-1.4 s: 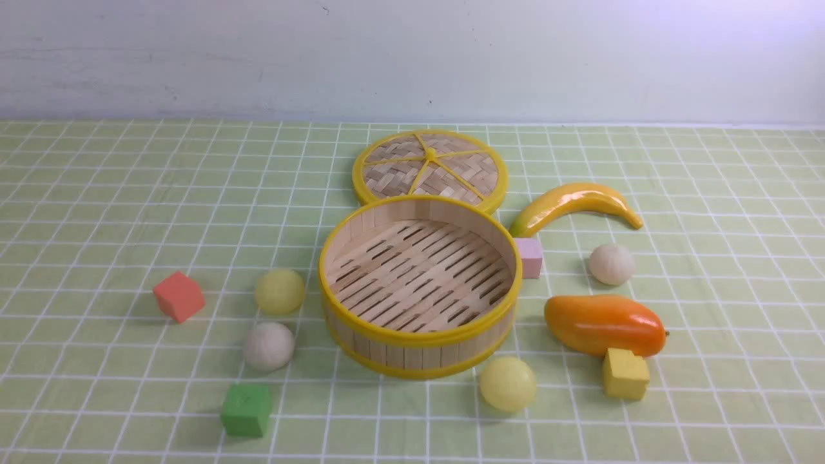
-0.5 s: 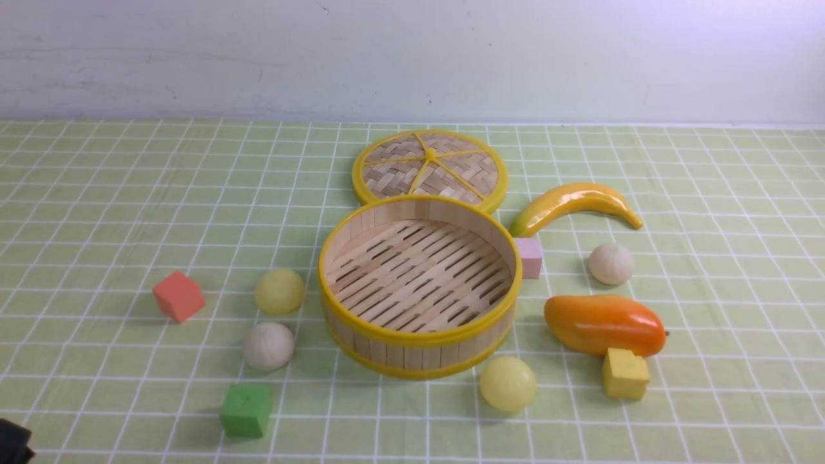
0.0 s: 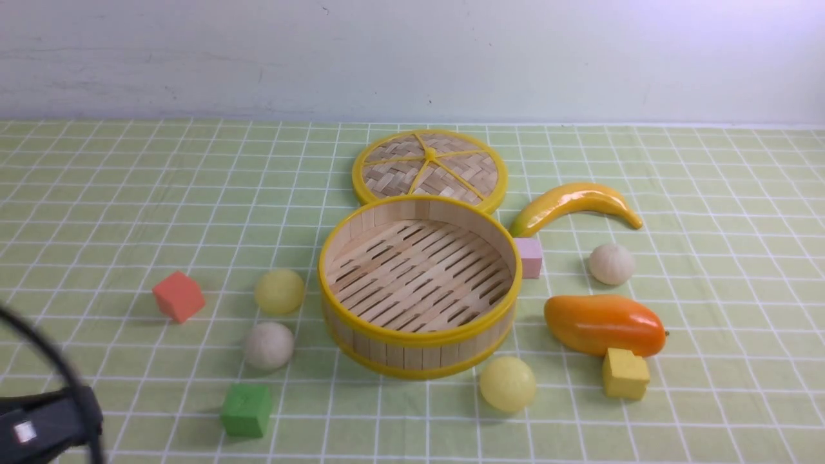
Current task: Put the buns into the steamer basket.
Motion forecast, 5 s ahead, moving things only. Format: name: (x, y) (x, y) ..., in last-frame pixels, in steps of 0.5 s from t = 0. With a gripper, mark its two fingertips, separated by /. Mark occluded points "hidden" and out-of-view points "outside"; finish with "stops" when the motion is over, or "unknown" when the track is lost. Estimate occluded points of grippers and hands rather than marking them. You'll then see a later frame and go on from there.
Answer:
white bun: (269, 345) (269, 345) (269, 345) (270, 345) (286, 329) (355, 275) (389, 307) stops
yellow bun: (280, 291) (280, 291) (280, 291) (280, 291) (280, 291) (280, 291) (280, 291) (280, 291) (280, 291) (273, 284) (291, 275)
robot's left gripper: (78, 400)/(78, 400) (237, 375)/(237, 375) (245, 322)/(259, 323) (252, 328)/(284, 329) (268, 333)/(269, 333) (369, 257)/(369, 257) (378, 281)/(408, 289) (255, 261)/(273, 264) (263, 269)/(291, 275) (278, 282)/(281, 282) (345, 195)/(345, 195)

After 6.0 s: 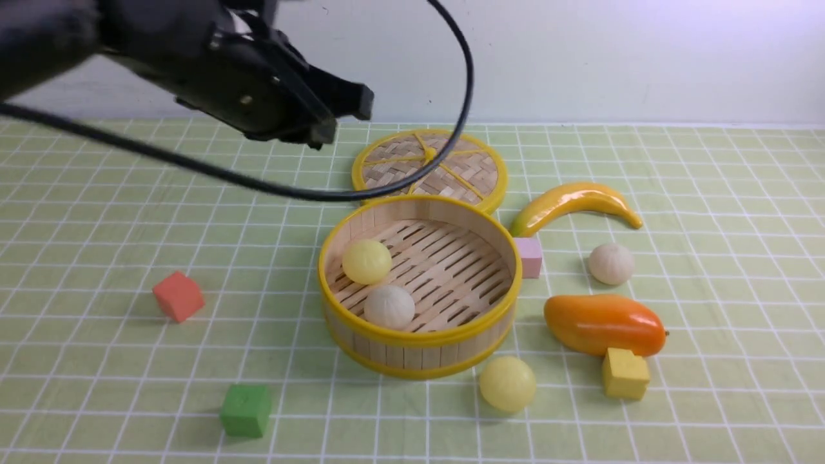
yellow bun: (508, 384) (508, 384) (508, 384) (508, 384) (508, 384) (508, 384) (508, 385) (496, 366) (466, 323) (447, 296) (445, 294)
robot's left gripper: (325, 138)/(336, 139) (129, 269)/(129, 269) (21, 391)/(21, 391) (67, 444)/(67, 444) stops
robot's right gripper: outside outside outside outside (690, 356)/(692, 355) (527, 385)/(544, 378) (490, 372)/(517, 361) (518, 361)/(520, 361) (443, 270)/(448, 268) (440, 259)/(480, 242) (596, 243)/(630, 241)

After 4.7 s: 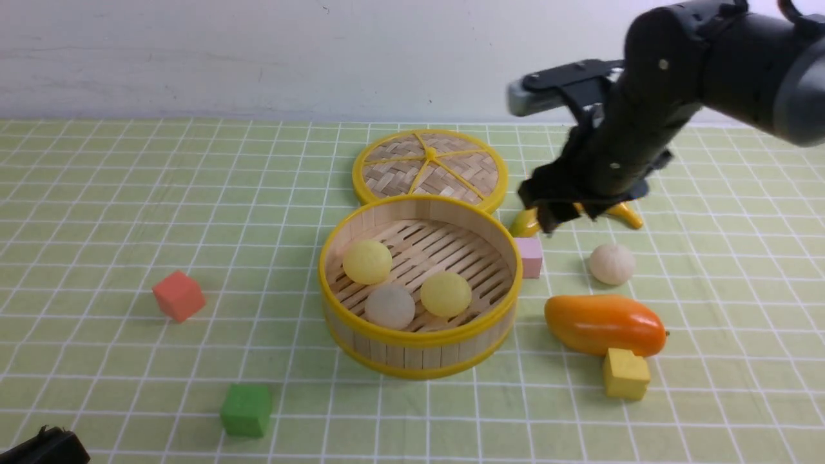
white bun: (611, 264) (611, 264) (610, 263) (563, 236) (467, 217) (428, 250) stops
robot's right gripper: (531, 224)/(573, 209) (605, 239)/(635, 238) (600, 251)/(625, 251) (598, 217)/(601, 217) (446, 205)/(450, 205) (422, 226)/(454, 224) (606, 234)/(616, 231) (741, 318)/(748, 316) outside outside outside

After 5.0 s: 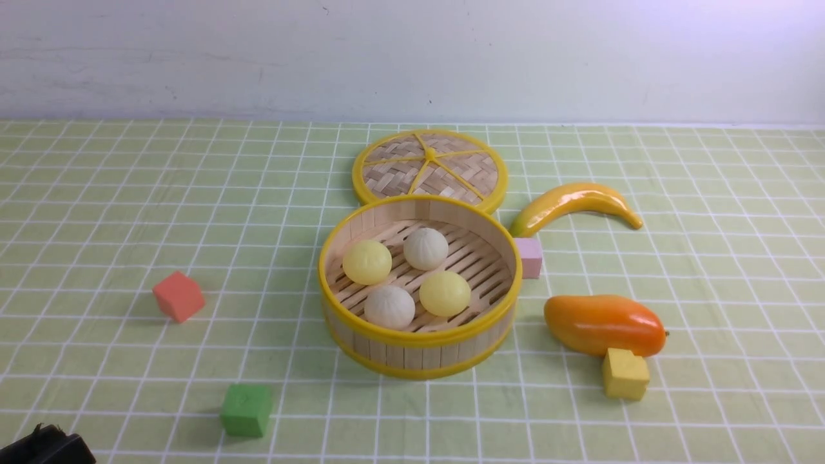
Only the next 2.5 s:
robot's left gripper: (59, 442)/(78, 451) (54, 438)/(75, 447) (2, 459)/(2, 459) outside stops

